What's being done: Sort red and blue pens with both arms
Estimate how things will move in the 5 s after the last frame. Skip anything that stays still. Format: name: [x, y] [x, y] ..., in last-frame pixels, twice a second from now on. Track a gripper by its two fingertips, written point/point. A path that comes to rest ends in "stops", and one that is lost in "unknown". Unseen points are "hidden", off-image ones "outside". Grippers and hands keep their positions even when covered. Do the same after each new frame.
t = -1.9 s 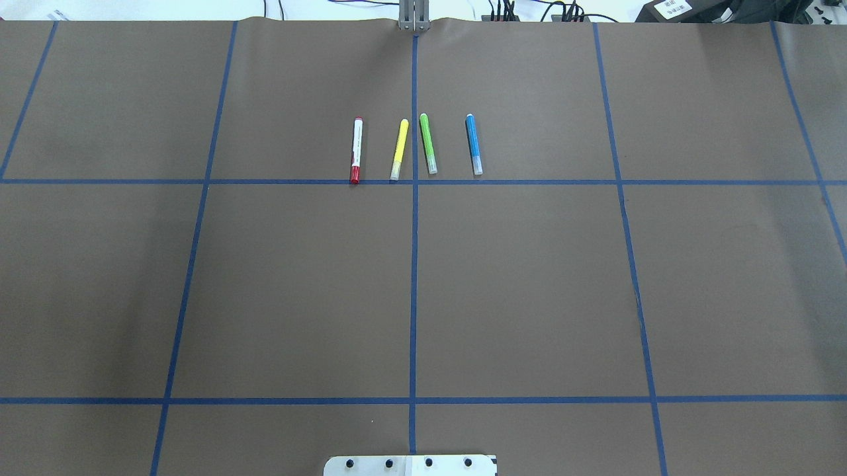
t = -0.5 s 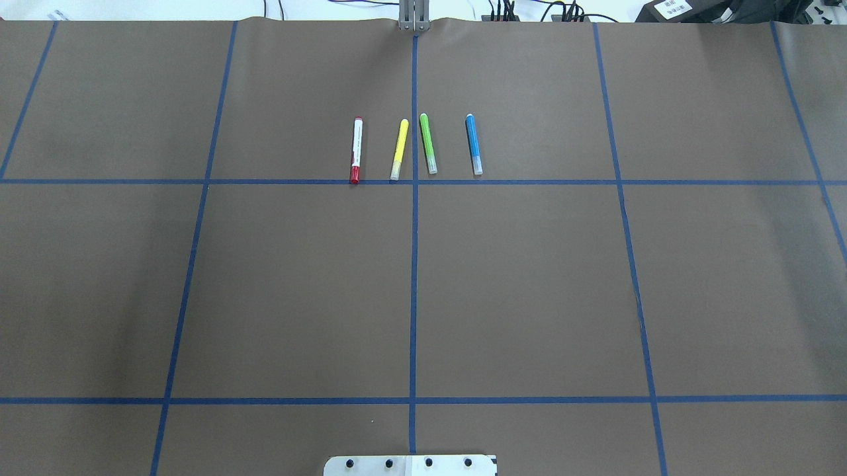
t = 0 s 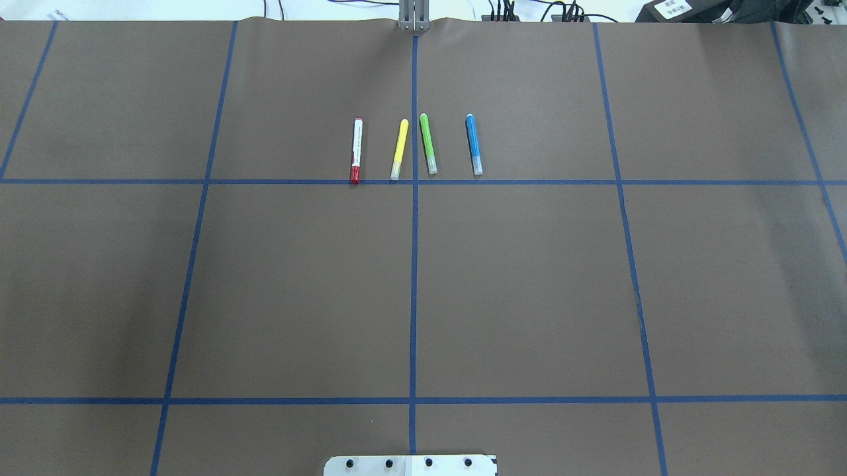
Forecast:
robot's left gripper: outside outside outside/[46, 87] [185, 109]/[235, 112] [292, 136]/[339, 136] [323, 145]/[365, 145] [328, 155]/[363, 156] [337, 166]/[367, 166] [347, 169]/[370, 169] stops
robot's right gripper: outside outside outside [837, 131]/outside [734, 113]/[782, 109] [666, 113]/[715, 111] [633, 114]/[683, 112] [626, 119]/[675, 116] stops

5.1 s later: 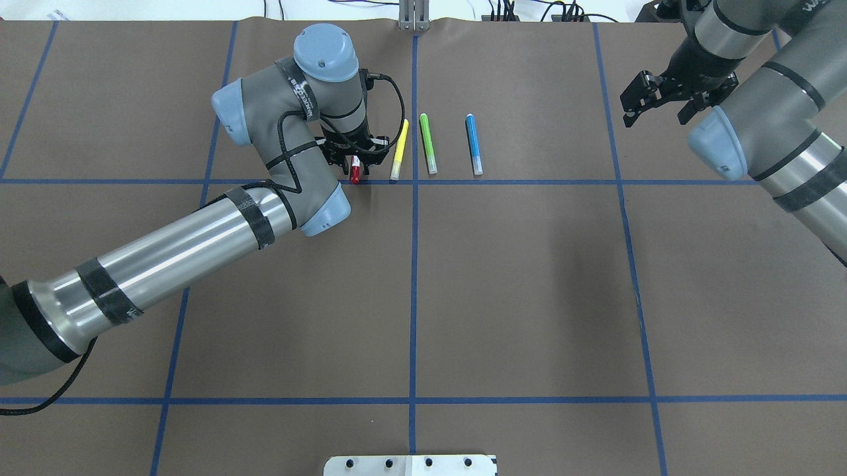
white pen with red cap: [356, 151] [356, 151] [356, 150] [338, 128] [262, 84] [203, 77] [193, 78] stops
robot's left gripper: [348, 172]/[368, 172] [349, 174]/[366, 174] [355, 172]/[363, 172] [335, 142]/[344, 141] [260, 108]/[269, 107] [203, 106]/[212, 105] [192, 107]/[202, 106] stops
robot's right gripper: [626, 123]/[675, 120] [626, 123]/[676, 121] [626, 123]/[675, 121] [610, 111]/[659, 108] [551, 92]/[597, 89] [493, 120]/[538, 115] [468, 145]/[510, 142] [460, 156]/[500, 153] [459, 163]/[495, 161] [462, 164]/[492, 163] [467, 165]/[488, 164]

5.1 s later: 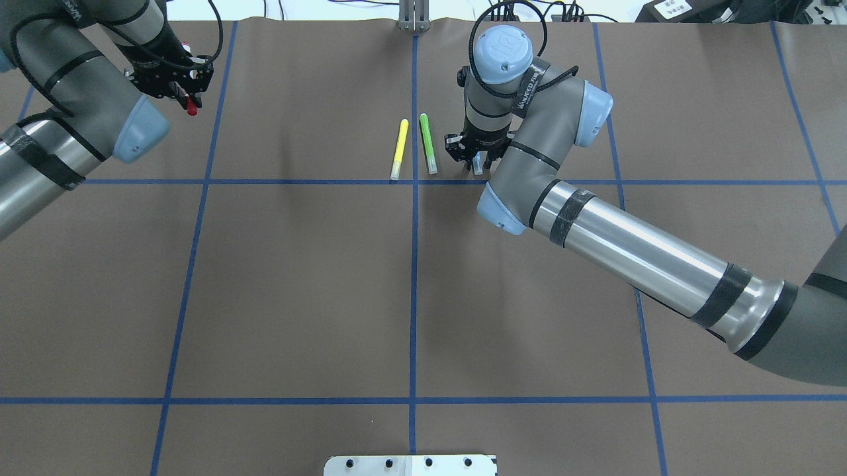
white pen with red cap: [192, 79] [192, 79] [167, 81] [98, 87] [41, 94] hidden hidden hidden hidden hidden hidden
blue pen: [474, 144] [475, 141] [475, 128] hidden [625, 111] [759, 122] [830, 122] hidden hidden hidden hidden
robot's left gripper: [190, 109]/[200, 107] [190, 109]/[199, 108] [179, 108]/[189, 107] [87, 120]/[97, 120] outside outside outside outside outside outside outside
robot's right gripper: [467, 165]/[487, 164] [474, 166]/[482, 165] [478, 145]/[487, 145] [547, 132]/[556, 130] [653, 131]/[662, 127] [762, 146]/[771, 141] outside outside outside outside outside

